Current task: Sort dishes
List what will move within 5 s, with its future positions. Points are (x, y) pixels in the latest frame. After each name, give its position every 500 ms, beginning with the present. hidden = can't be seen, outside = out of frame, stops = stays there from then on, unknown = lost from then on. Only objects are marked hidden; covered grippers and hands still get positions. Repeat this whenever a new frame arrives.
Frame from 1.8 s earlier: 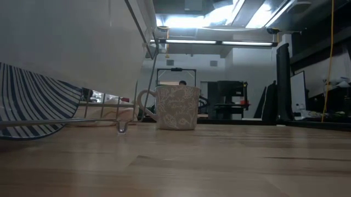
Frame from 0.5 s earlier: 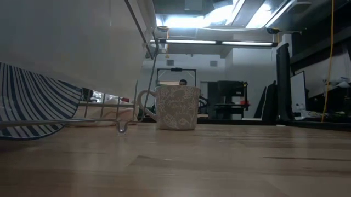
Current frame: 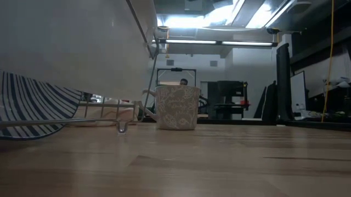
wire dish rack: (50, 88) (134, 93) (184, 96) (178, 95) (170, 93) stops
large white tray: (78, 43) (206, 45) (282, 46) (278, 46) (271, 47) stops
white dish with blue stripes: (19, 77) (132, 65) (201, 57) (190, 59) (174, 60) (176, 60) stops
orange dish: hidden hidden (107, 63) (98, 64) (86, 66) (89, 66) stops

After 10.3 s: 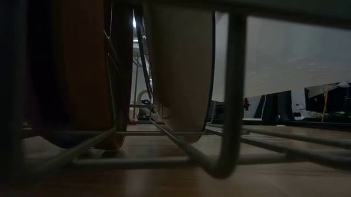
large white tray: (271, 47) (271, 47) (271, 47) (271, 47) (271, 47) (271, 47) (267, 47) (264, 47) stops
white dish with blue stripes: (179, 60) (179, 60) (179, 60) (179, 60) (179, 60) (179, 60) (175, 63) (170, 65) stops
orange dish: (92, 66) (92, 66) (92, 66) (92, 66) (92, 66) (92, 66) (89, 67) (86, 69) stops

